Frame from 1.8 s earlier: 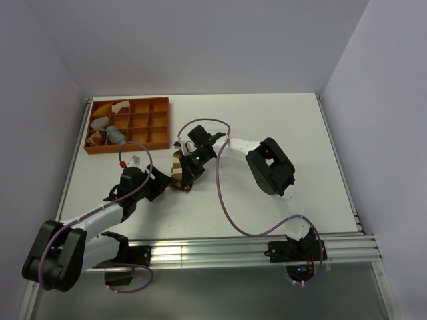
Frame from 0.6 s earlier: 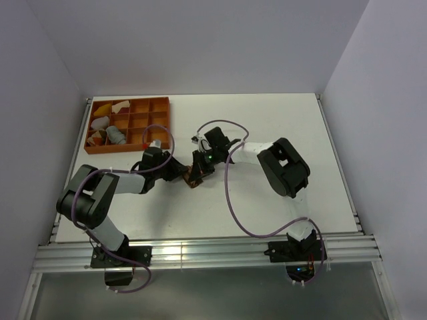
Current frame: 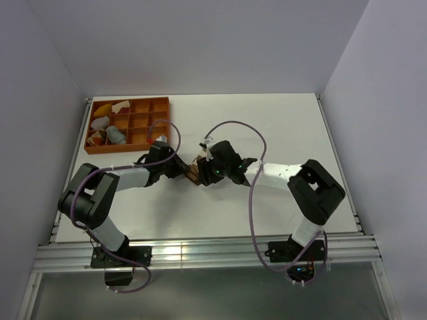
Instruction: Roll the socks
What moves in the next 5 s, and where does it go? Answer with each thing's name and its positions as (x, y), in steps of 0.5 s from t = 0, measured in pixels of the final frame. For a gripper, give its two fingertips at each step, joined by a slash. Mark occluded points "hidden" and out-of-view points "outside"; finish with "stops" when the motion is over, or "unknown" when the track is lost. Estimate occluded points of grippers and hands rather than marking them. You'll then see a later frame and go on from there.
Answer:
brown and cream striped sock: (198, 169) (199, 162) (200, 162) (200, 162) (199, 162) (199, 162) (201, 161) (202, 160) (202, 159) stops
robot's left gripper: (185, 169)/(188, 167) (184, 169)/(187, 167) (185, 169)/(188, 167) (185, 169)/(188, 167) (175, 169)/(186, 161) (176, 168)/(185, 160) (184, 172)/(193, 166) (186, 171)/(194, 165) (192, 166)/(192, 166) stops
robot's right gripper: (199, 180)/(207, 175) (193, 182)/(202, 172) (187, 184)/(195, 174) (192, 179)/(193, 178) (192, 175)/(192, 175) (196, 175)/(196, 175) (199, 174)/(199, 174) (201, 174)/(201, 174) (202, 170)/(204, 170) (194, 175)/(203, 166) (193, 179)/(201, 169)

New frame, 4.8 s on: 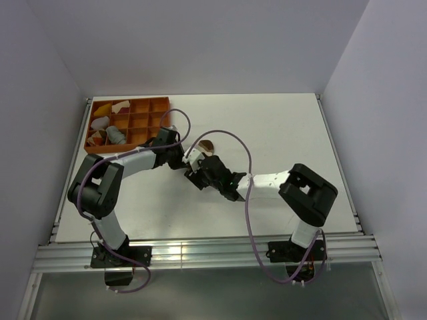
brown and cream striped sock: (199, 157) (198, 158) (197, 159) (195, 160) (192, 161) (190, 161) (189, 161) (188, 162) (193, 161) (200, 163) (203, 166)
robot's left gripper: (190, 165)/(190, 165) (190, 166)/(190, 166) (187, 168)/(192, 166) (175, 173)/(184, 167) (177, 171)/(185, 164) (177, 174)/(185, 166) (179, 175)/(186, 166) (181, 173)/(187, 168) (184, 172)/(188, 168) (193, 170)/(197, 168) (194, 173)/(198, 171)
robot's right gripper: (193, 177)/(201, 166) (195, 177)/(200, 169) (197, 175)/(197, 175) (195, 173)/(195, 173) (196, 174)/(196, 174) (196, 175)/(196, 175) (194, 176)/(194, 176) (192, 175)/(192, 175) (193, 176)/(194, 176) (204, 153)/(208, 151) (206, 156)/(210, 156)

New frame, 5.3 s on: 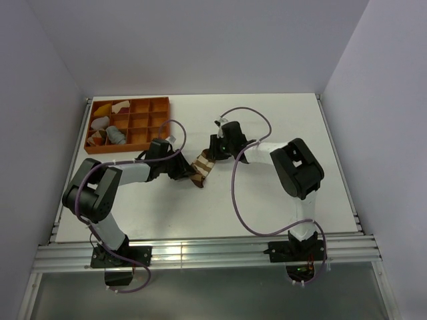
brown and cream striped sock: (203, 167) (202, 168) (202, 167) (202, 165) (198, 163) (195, 163) (192, 167) (189, 168) (190, 169) stops
robot's left gripper: (191, 175)/(195, 172) (191, 175)/(194, 172) (191, 175)/(195, 172) (191, 174)/(195, 172) (187, 174)/(191, 170) (175, 180)/(185, 170) (175, 179)/(183, 169) (179, 178)/(187, 169) (180, 178)/(187, 169) (181, 178)/(185, 173) (182, 177)/(184, 174)
robot's right gripper: (208, 156)/(212, 156) (194, 161)/(203, 155) (190, 185)/(197, 174) (191, 186)/(196, 177) (192, 179)/(192, 179) (193, 177)/(193, 177) (191, 177)/(191, 177) (190, 179)/(190, 179) (190, 179)/(190, 179) (189, 181)/(189, 181) (190, 174)/(194, 171)

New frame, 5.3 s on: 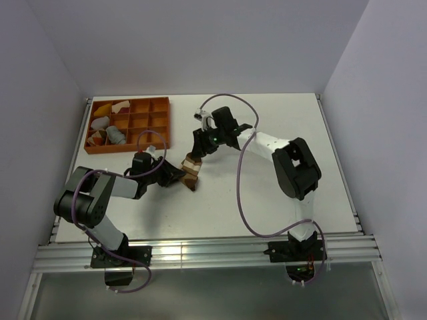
brown and cream striped sock: (191, 171) (191, 171) (201, 170) (202, 169) (202, 169) (202, 169) hidden hidden (200, 171) (200, 169) (203, 168)
robot's left gripper: (182, 177)/(185, 174) (184, 177)/(187, 174) (190, 175)/(193, 172) (191, 174)/(195, 171) (191, 174)/(195, 171) (191, 174)/(195, 171) (180, 172)/(188, 166) (182, 162)/(189, 157) (197, 162)/(199, 161) (203, 161)/(203, 161) (205, 161)/(205, 161)
robot's right gripper: (191, 157)/(196, 154) (193, 161)/(197, 160) (209, 164)/(216, 163) (190, 179)/(201, 168) (191, 188)/(198, 178) (195, 180)/(195, 180) (194, 178)/(194, 177) (194, 179)/(194, 178) (194, 180)/(194, 179) (195, 177)/(196, 177) (200, 176)/(200, 176)

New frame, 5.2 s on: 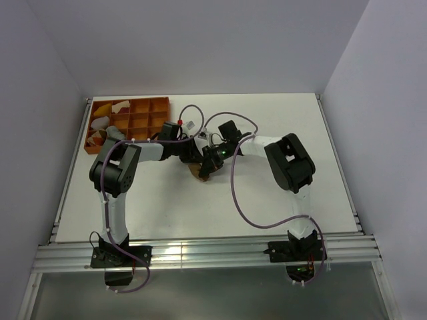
robot's left gripper: (205, 161)/(205, 161) (200, 158)/(205, 157) (182, 149)/(192, 144) (183, 177)/(191, 169) (191, 174)/(197, 167) (194, 173)/(198, 168) (196, 171)/(198, 168) (194, 167)/(197, 165) (194, 168)/(196, 166) (193, 167)/(196, 165) (191, 165)/(193, 163)
robot's right gripper: (201, 176)/(201, 175) (202, 175)/(203, 175) (202, 175)/(203, 175) (202, 174)/(203, 174) (202, 174)/(203, 174) (202, 174)/(203, 174) (203, 173)/(206, 172) (203, 171)/(212, 163) (196, 177)/(204, 168) (195, 176)/(202, 167) (196, 167)/(196, 167)

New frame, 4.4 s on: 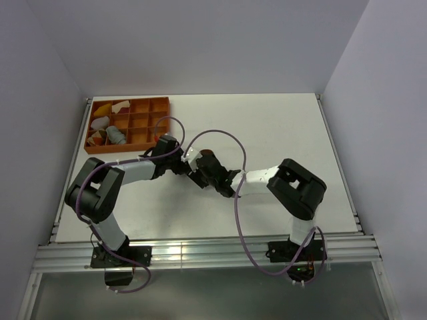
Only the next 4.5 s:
brown and cream striped sock: (203, 162) hidden hidden (197, 166) (195, 167) (195, 171) stops
robot's left gripper: (194, 168)/(196, 165) (191, 165)/(193, 163) (177, 169)/(185, 162) (180, 155)/(188, 150) (195, 157)/(197, 156) (203, 161)/(205, 160) (177, 150)/(188, 143) (164, 158)/(173, 148) (175, 181)/(184, 171) (176, 178)/(184, 169)
robot's right gripper: (196, 177)/(203, 168) (196, 167)/(196, 167) (194, 169)/(194, 169) (193, 172)/(193, 171) (192, 176)/(193, 175) (196, 177)/(197, 176) (195, 177)/(196, 177) (194, 176)/(194, 176) (190, 177)/(190, 177) (187, 177)/(188, 177)

